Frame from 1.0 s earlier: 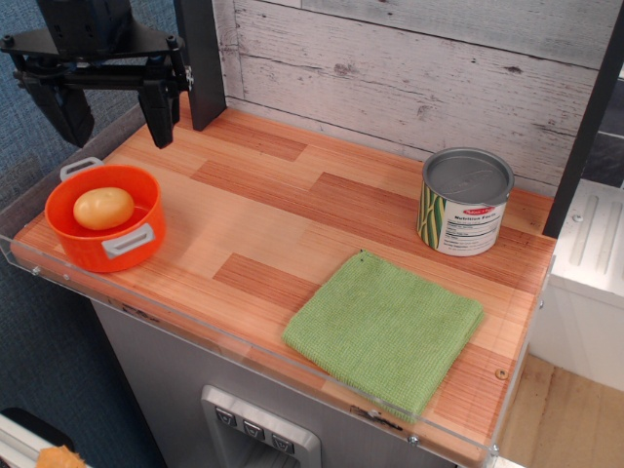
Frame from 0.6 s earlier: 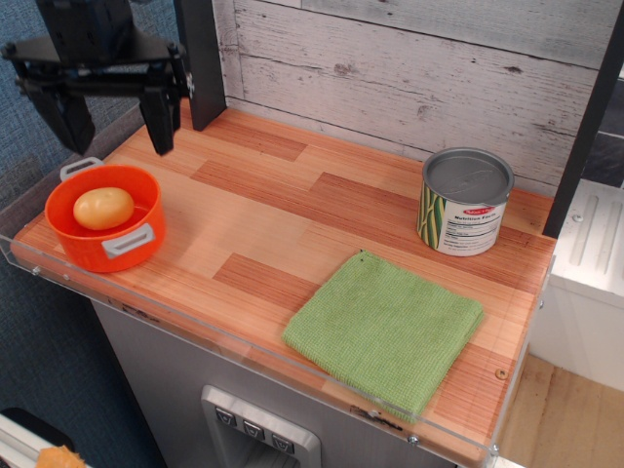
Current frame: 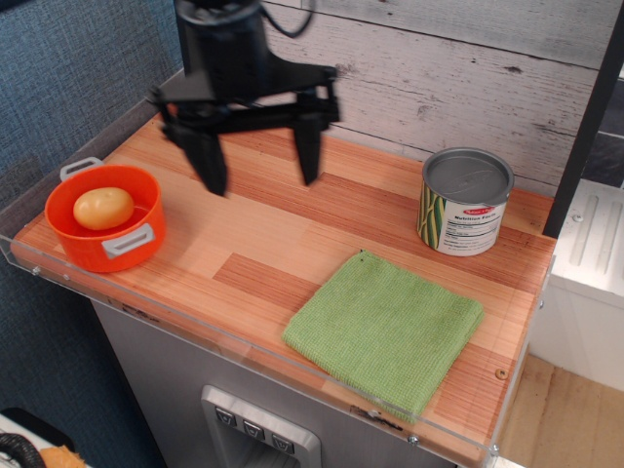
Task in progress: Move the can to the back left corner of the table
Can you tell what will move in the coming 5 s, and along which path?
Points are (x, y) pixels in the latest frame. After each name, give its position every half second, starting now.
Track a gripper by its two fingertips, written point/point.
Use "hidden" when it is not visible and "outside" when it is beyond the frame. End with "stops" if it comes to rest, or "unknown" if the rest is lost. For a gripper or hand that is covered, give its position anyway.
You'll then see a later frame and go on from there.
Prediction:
green bean can: (464, 202) (464, 202) (464, 202) (464, 202) (431, 187) (372, 170) (308, 153) (257, 142) (237, 136) stops
black robot gripper: (220, 194)/(310, 184) (360, 225)/(444, 198) (487, 226)/(552, 195) (493, 244)/(553, 214) (449, 235)/(503, 206) (386, 220)/(438, 192) (320, 203)/(370, 175) (262, 187)/(313, 163) (240, 181)/(293, 160) (265, 168)/(321, 144) (267, 161)/(338, 147)

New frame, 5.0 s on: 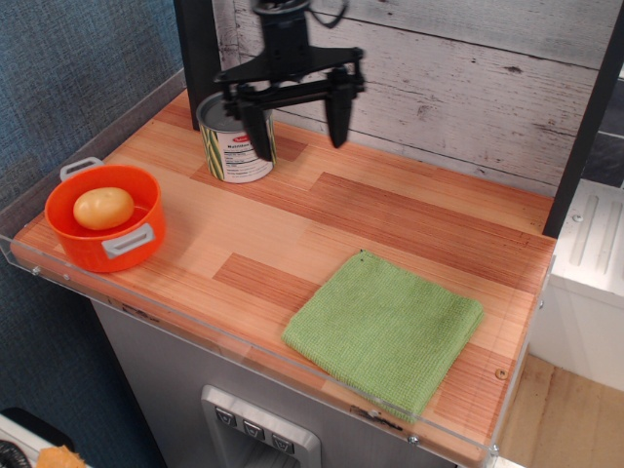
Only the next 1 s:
black robot gripper: (267, 161)/(338, 147) (307, 192)/(390, 192) (345, 220)/(438, 236)

